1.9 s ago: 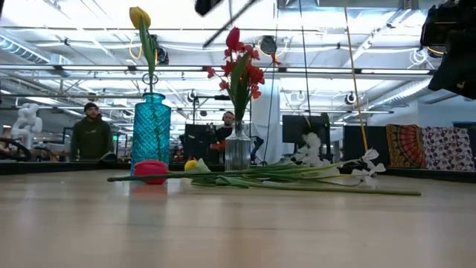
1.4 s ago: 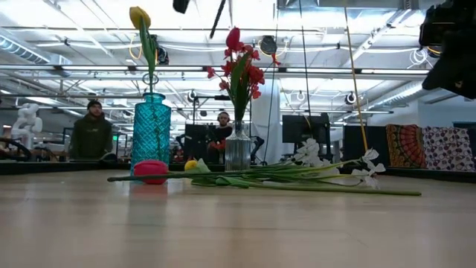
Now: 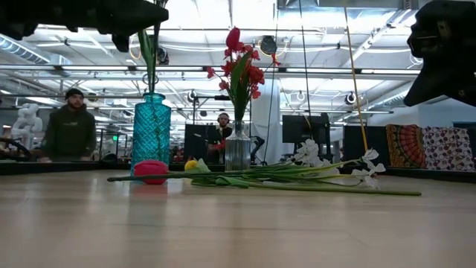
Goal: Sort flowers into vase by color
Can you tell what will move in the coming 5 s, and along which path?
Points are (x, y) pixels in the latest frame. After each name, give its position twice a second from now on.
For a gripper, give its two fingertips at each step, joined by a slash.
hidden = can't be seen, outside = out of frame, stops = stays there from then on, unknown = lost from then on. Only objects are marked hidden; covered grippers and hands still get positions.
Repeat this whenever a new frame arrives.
pale pink blossom spray: (157, 15) (158, 21) (159, 27) (160, 33) (168, 52) (171, 60) stops
robot's left gripper: (168, 13)/(168, 12) (168, 19)/(168, 17) (167, 34)/(167, 33) (168, 35)/(167, 32) (168, 34)/(167, 25) (167, 26)/(166, 16) (161, 33)/(160, 24) (146, 33)/(146, 24) (138, 27)/(138, 15) (97, 46)/(99, 33) (67, 97)/(72, 91)
robot's right gripper: (407, 104)/(407, 104) (407, 106)/(407, 106) (407, 106)/(407, 106) (407, 106)/(407, 106) (406, 105)/(406, 105) (406, 105)/(406, 105) (406, 105)/(406, 105) (406, 105)/(406, 105) (406, 105)/(406, 105) (403, 101)/(403, 101) (379, 84)/(379, 84)

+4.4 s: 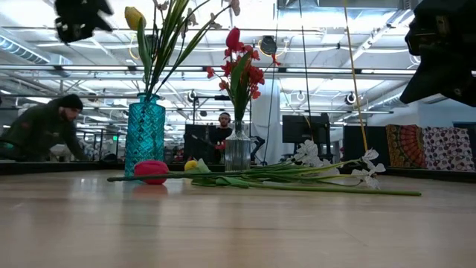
white blossom spray: (275, 170) (275, 170) (275, 170) (275, 170) (275, 170) (275, 170) (281, 172) (286, 170) (290, 135) (321, 39) hidden
red tulip: (260, 181) (260, 181) (260, 181) (260, 181) (260, 181) (260, 181) (263, 181) (273, 182) (301, 184) stops
robot's left gripper: (113, 30)/(113, 15) (66, 91)/(72, 84) (75, 99)/(76, 99) (67, 85)/(67, 85) (60, 79)/(60, 79) (58, 78)/(58, 78) (58, 79)/(58, 78) (58, 79)/(58, 78) (59, 79)/(59, 78) (60, 81)/(60, 80) (77, 71)/(76, 70)
robot's right gripper: (403, 101)/(403, 101) (386, 89)/(386, 89) (338, 66)/(338, 66) (283, 96)/(283, 96) (274, 143)/(276, 144) (257, 150)/(275, 155) (237, 172)/(260, 180) (267, 185)/(281, 187) (287, 133)/(288, 133) (327, 35)/(327, 35) outside

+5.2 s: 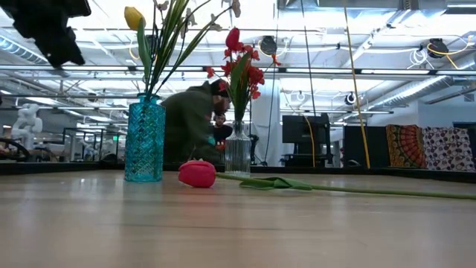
robot's left gripper: (82, 66)/(82, 65) outside outside outside outside outside outside outside outside outside outside

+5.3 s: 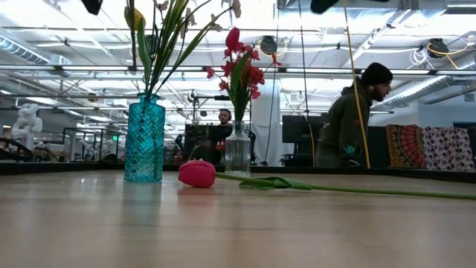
pale pink blossom spray: (171, 60) (171, 60) (170, 60) (164, 60) (157, 59) (151, 58) stops
white blossom spray: (132, 11) (141, 19) (146, 26) (148, 48) (148, 59) (147, 67) stops
blue glass vase: (145, 138) (145, 138) (144, 138) (141, 138) (136, 138) stops
robot's left gripper: outside (149, 2)/(149, 2) (155, 12)/(155, 12) (151, 49)/(151, 49) (147, 70)/(147, 70) (142, 81)/(143, 76) (133, 68)/(131, 63) (98, 73)/(95, 65) (86, 81)/(82, 75) (88, 81)/(84, 75) (91, 80)/(89, 74)
robot's right gripper: (315, 12)/(315, 12) (319, 60)/(319, 60) (306, 55)/(307, 56) (299, 50)/(300, 51) (288, 55)/(288, 55) (277, 61)/(278, 61) (271, 67)/(271, 67) (264, 72)/(265, 72) (281, 115)/(281, 115) (304, 129)/(304, 129) (336, 139)/(336, 139)

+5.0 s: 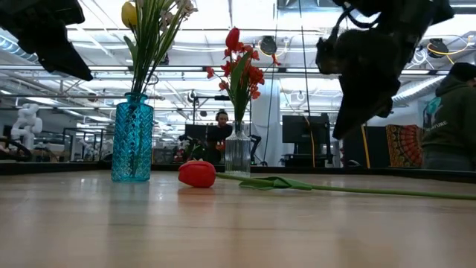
red tulip: (301, 184) (301, 184) (302, 184) (315, 178) (350, 131) (302, 51) (283, 36) (272, 50) (261, 64) (252, 78) (254, 93)
clear ribbed glass vase: (238, 150) (238, 150) (238, 150) (238, 150) (238, 150) (238, 150) (238, 150) (238, 150) (238, 150) (240, 150) (253, 150)
robot's right gripper: (336, 139)/(336, 139) (269, 109)/(273, 115) (263, 175)/(267, 175) (309, 192)/(309, 192) (353, 146)/(353, 146) (302, 27)/(302, 27) (280, 20)/(280, 20) (264, 32)/(264, 32) (259, 42)/(259, 42) (253, 66)/(253, 66) (251, 80)/(253, 81)

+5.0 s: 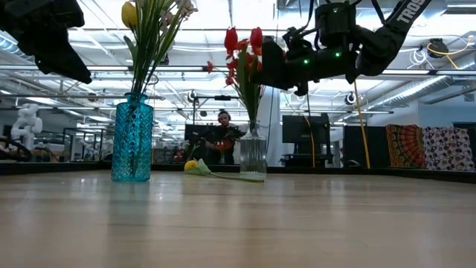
yellow tulip: (216, 172) (216, 172) (216, 172) (216, 172) (216, 172) (216, 172) (214, 172) (237, 165) (286, 164) (299, 180) (300, 181)
robot's right gripper: (251, 80)/(253, 81) (256, 73)/(262, 77) (286, 31)/(291, 41) (271, 54)/(274, 64) (233, 108)/(241, 111) (236, 159)/(247, 162) (246, 194)/(257, 193) (331, 174)/(331, 174) (409, 110)/(409, 110) (363, 111)/(361, 112) (278, 140)/(279, 141)

